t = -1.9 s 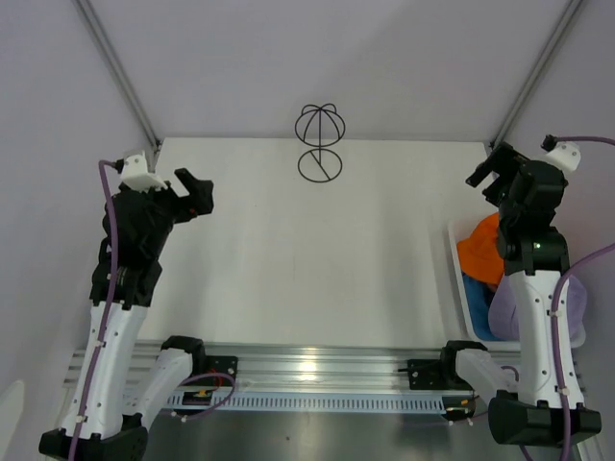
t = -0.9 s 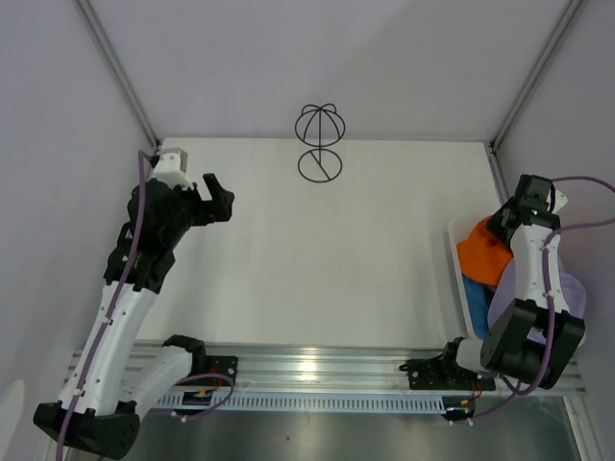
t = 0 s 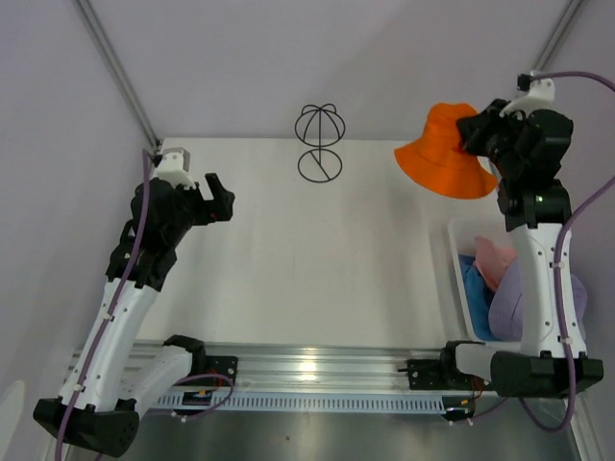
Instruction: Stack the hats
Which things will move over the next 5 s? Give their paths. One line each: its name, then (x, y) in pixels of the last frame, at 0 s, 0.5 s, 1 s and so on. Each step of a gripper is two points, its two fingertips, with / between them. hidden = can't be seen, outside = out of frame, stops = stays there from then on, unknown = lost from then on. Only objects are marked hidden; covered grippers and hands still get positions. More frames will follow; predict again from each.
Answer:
orange bucket hat: (447, 155) (361, 107) (386, 100) (420, 134) (454, 143) (482, 182) (478, 237) (475, 254) stops
black wire hat stand: (320, 142) (320, 142) (320, 142) (320, 140) (321, 135) (321, 134) (321, 134) (321, 135) (328, 142) (323, 155) (319, 184)
robot's left gripper: (196, 196)/(232, 194) (212, 198)/(245, 197) (246, 147)/(273, 136) (285, 135)/(307, 120) (289, 143)/(310, 128) (300, 145)/(322, 130) (300, 144)/(323, 128) (301, 146)/(323, 131) (295, 155)/(314, 142) (301, 150)/(302, 150) (299, 160)/(299, 160)
robot's right gripper: (460, 120)/(460, 120) (364, 81)/(364, 81) (395, 70)/(395, 70) (438, 99)/(438, 99) (475, 110)/(475, 110) (504, 135)/(504, 135) (509, 209)/(519, 215) (500, 183)/(540, 203) (494, 174)/(535, 191) (488, 178)/(528, 195) (486, 180)/(525, 197)

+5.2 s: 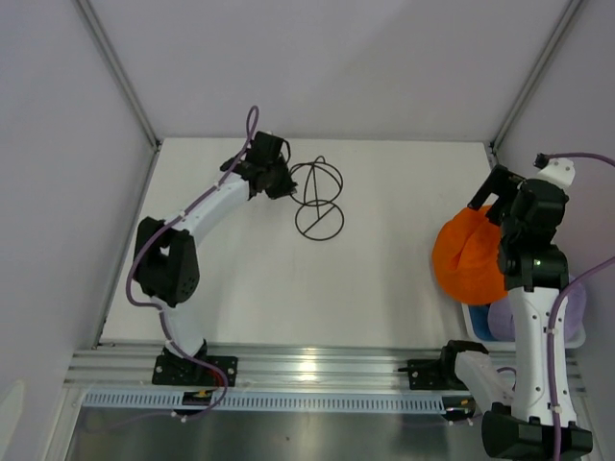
orange bucket hat: (476, 255) (476, 255) (476, 255) (476, 252) (447, 199) (311, 201) (303, 206) (318, 237) (321, 246) stops
black wire hat stand: (317, 198) (316, 239) (318, 244) (318, 244) (318, 244) (318, 244) (318, 244) hidden hidden hidden hidden
robot's left gripper: (295, 191)/(295, 191) (293, 230)/(293, 230) (276, 241)/(304, 235) (254, 223)/(287, 218) (209, 214)/(243, 206) (206, 239)/(238, 231) (206, 242)/(237, 233) (218, 238)/(248, 230) (233, 240)/(261, 232) (235, 251)/(262, 239) (233, 246)/(263, 238)
robot's right gripper: (484, 189)/(522, 207) (484, 212)/(521, 232) (484, 223)/(515, 240) (499, 238)/(499, 238) (449, 158)/(449, 158) (306, 187)/(306, 187) (306, 184)/(306, 184) (329, 208)/(330, 208) (361, 191)/(386, 190) (401, 204)/(432, 215) (520, 218)/(556, 249)

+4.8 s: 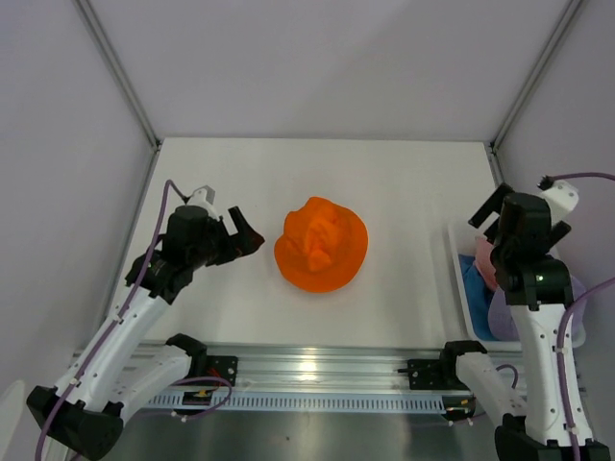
lavender bucket hat: (537, 299) (537, 299) (537, 299) (534, 287) (551, 247) (537, 266) (537, 277) (538, 280) (532, 276) (542, 202) (394, 199)
pink bucket hat: (504, 266) (504, 266) (503, 265) (503, 260) (506, 233) (493, 263) (489, 274) (490, 274) (486, 274) (498, 272) (499, 272)
robot's left gripper: (232, 248)/(261, 238) (235, 247)/(264, 240) (236, 249)/(265, 243) (240, 249)/(269, 243) (242, 246)/(270, 240) (244, 247)/(272, 242) (246, 244)/(274, 239) (252, 237)/(279, 233) (251, 240)/(279, 235) (251, 239)/(279, 235) (240, 225)/(270, 219)
robot's right gripper: (489, 212)/(525, 236) (529, 254)/(559, 288) (506, 259)/(530, 288) (524, 262)/(524, 262) (550, 221)/(550, 221) (494, 248)/(516, 263) (523, 200)/(561, 227) (544, 266)/(573, 299) (539, 278)/(539, 278) (571, 192)/(571, 192) (380, 161)/(380, 161)

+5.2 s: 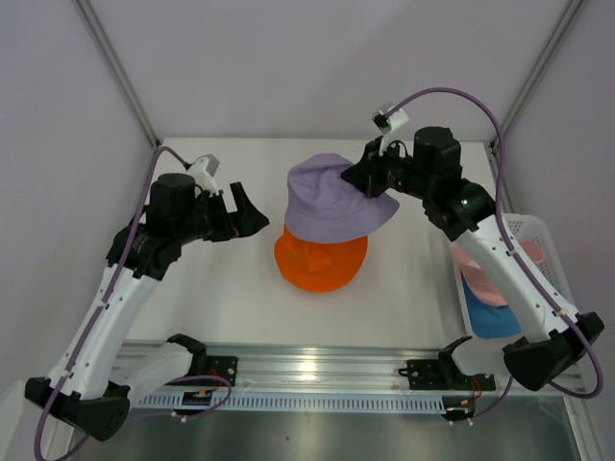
lavender bucket hat: (336, 201) (325, 221) (320, 236) (319, 239) (319, 239) (318, 239) (316, 239) (317, 242) (319, 242) stops
robot's left gripper: (236, 225)/(267, 220) (233, 235)/(263, 229) (235, 237)/(265, 231) (245, 242)/(265, 229) (259, 226)/(267, 217) (263, 228)/(271, 218) (260, 235)/(268, 224) (264, 242)/(272, 231) (270, 238)/(275, 229) (279, 237)/(281, 234) (274, 247)/(274, 247)
robot's right gripper: (344, 173)/(344, 173) (310, 182)/(310, 182) (322, 236)/(335, 222) (372, 186)/(398, 189) (361, 211)/(375, 222) (356, 212)/(360, 216) (354, 218)/(356, 221) (358, 225)/(358, 225) (360, 226)/(360, 226) (361, 227)/(361, 227) (365, 233)/(365, 233)

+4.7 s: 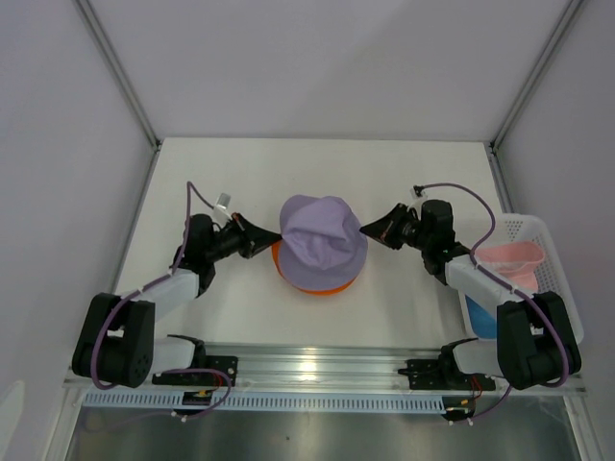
pink bucket hat: (499, 272) (499, 272) (499, 272) (499, 272) (499, 272) (499, 272) (499, 272) (499, 272) (499, 272) (499, 272) (496, 210)
robot's left gripper: (280, 236)/(280, 236) (272, 252)/(272, 252) (254, 236)/(265, 228) (279, 241)/(286, 234) (289, 237)/(290, 236) (280, 245)/(280, 245) (283, 253)/(283, 253) (234, 217)/(262, 205) (212, 219)/(244, 214) (211, 226)/(244, 224) (220, 227)/(251, 227)
robot's right gripper: (362, 229)/(362, 229) (365, 236)/(365, 236) (366, 238)/(366, 238) (366, 238)/(366, 238) (366, 238)/(366, 238) (368, 239)/(368, 239) (367, 238)/(367, 238) (411, 167)/(442, 178) (519, 214)/(549, 247) (495, 262)/(514, 285) (519, 214)/(519, 214)

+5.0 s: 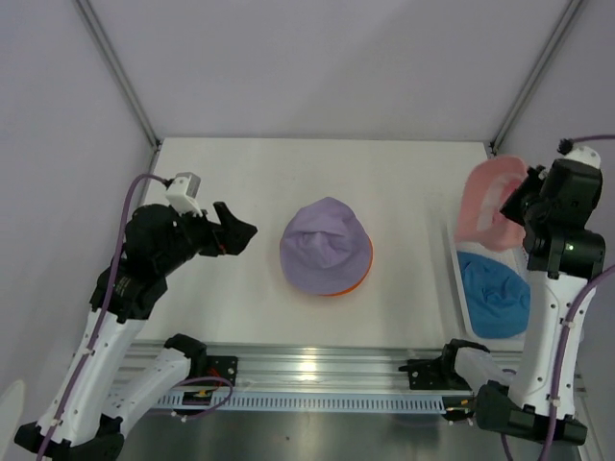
pink bucket hat: (496, 204) (425, 178) (380, 174) (376, 178) (371, 181) (383, 211) (353, 218) (331, 227) (324, 234) stops
robot's left gripper: (224, 226)/(255, 227) (271, 214)/(287, 239) (342, 205)/(369, 226) (375, 194)/(400, 218) (402, 196)/(402, 196) (374, 184)/(374, 184) (322, 199)/(322, 199) (290, 216)/(290, 216) (282, 247)/(282, 247) (287, 253)/(287, 253) (291, 258)/(291, 258)
robot's right gripper: (511, 198)/(511, 198) (429, 160)/(429, 160) (399, 157)/(399, 157) (388, 159)/(388, 159) (385, 163)/(385, 163) (442, 132)/(471, 151) (417, 193)/(437, 212) (387, 204)/(408, 216) (380, 212)/(402, 224) (373, 223)/(392, 237) (376, 215)/(389, 228)

